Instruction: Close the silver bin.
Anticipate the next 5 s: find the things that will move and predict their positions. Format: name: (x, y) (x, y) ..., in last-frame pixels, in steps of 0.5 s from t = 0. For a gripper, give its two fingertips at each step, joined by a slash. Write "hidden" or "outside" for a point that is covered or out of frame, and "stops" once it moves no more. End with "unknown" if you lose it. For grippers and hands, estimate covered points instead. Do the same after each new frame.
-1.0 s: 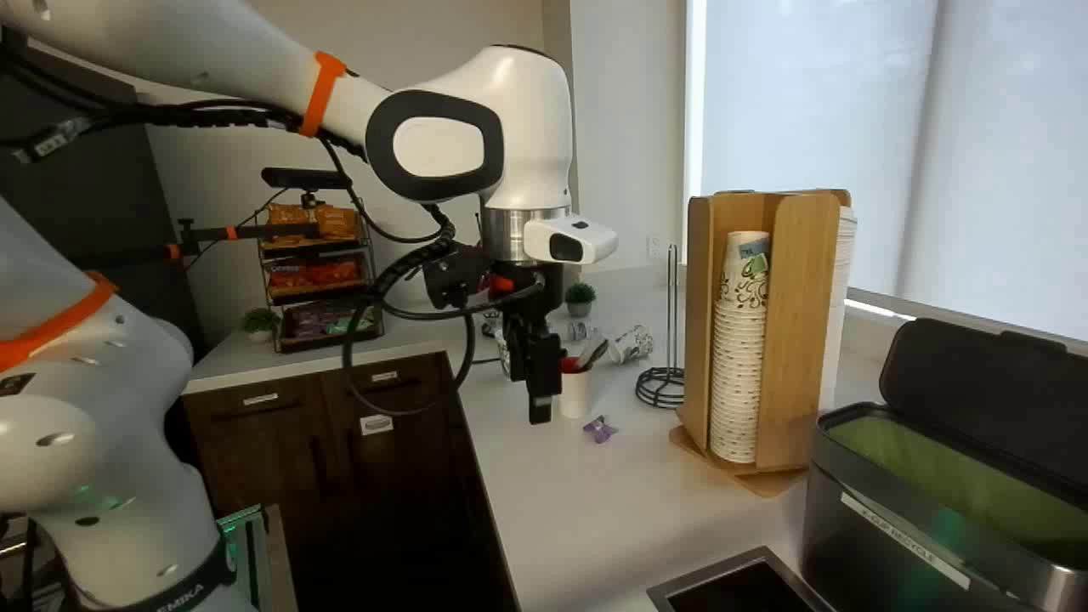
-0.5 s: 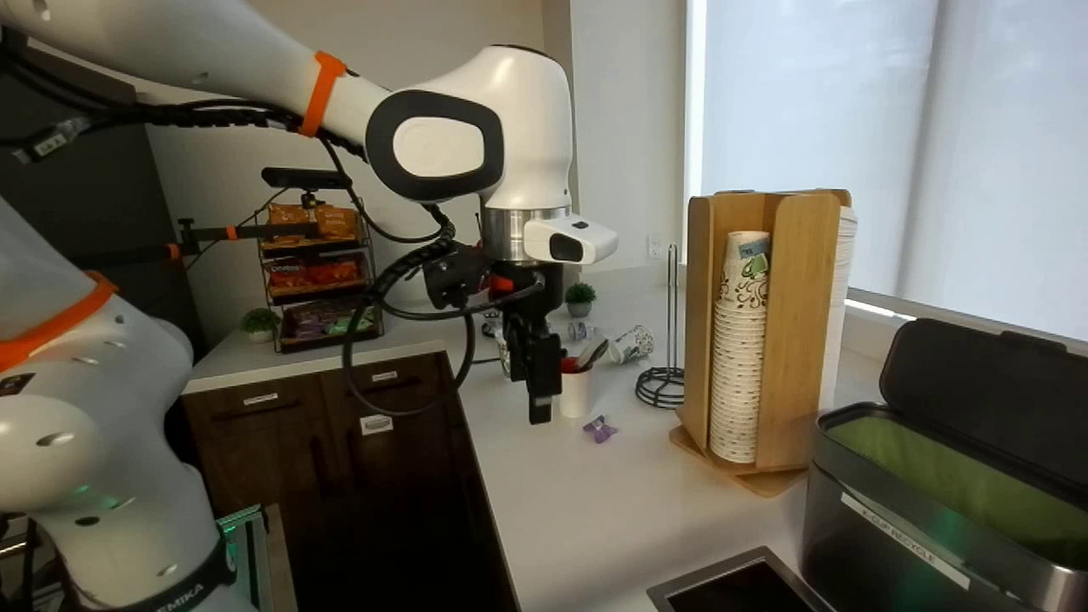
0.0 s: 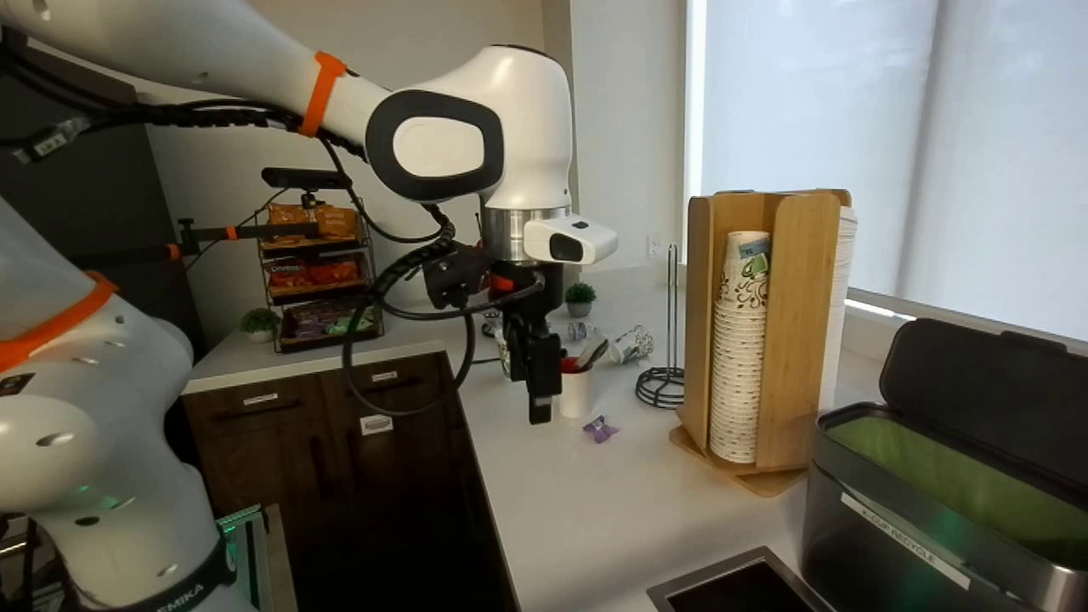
gripper: (540, 422)/(520, 384) (679, 398)/(646, 359) (908, 430)/(846, 378) (941, 423)/(875, 371) (1038, 317)/(933, 294) outside/(974, 300) (1017, 309)/(910, 296) (1058, 293)/(943, 287) (1063, 281)/(951, 275) (1056, 293)/(948, 286) (1064, 320)/(956, 306)

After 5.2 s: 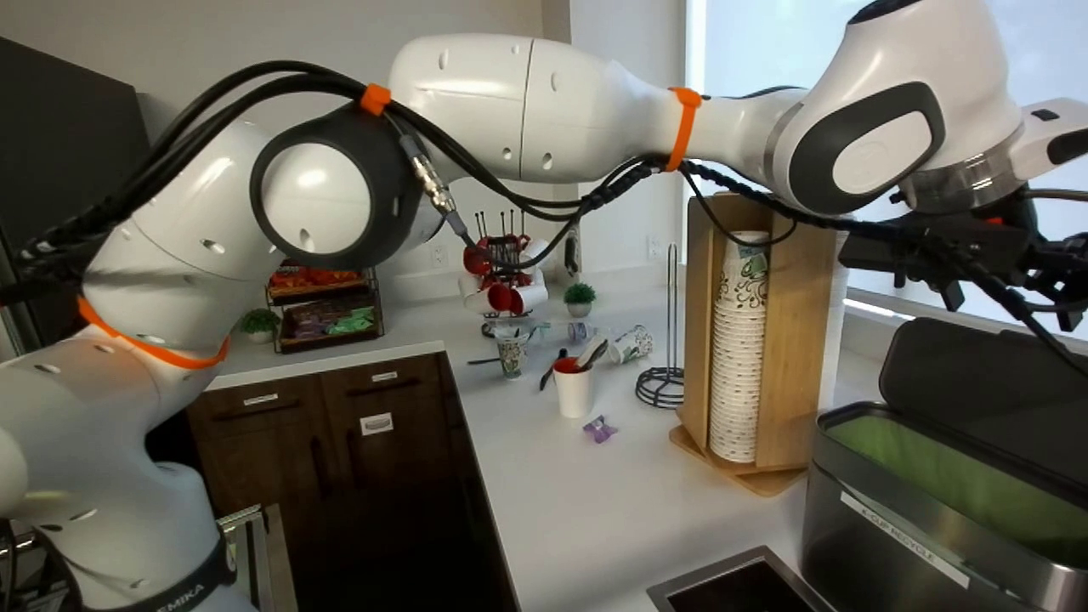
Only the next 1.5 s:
black hinged lid of silver bin: (1001, 406) (1001, 406) (987, 441) (972, 476)
gripper: (1070, 327)/(961, 311) (1086, 343)/(976, 322) (1082, 352)/(971, 325) (1011, 370)/(904, 335)

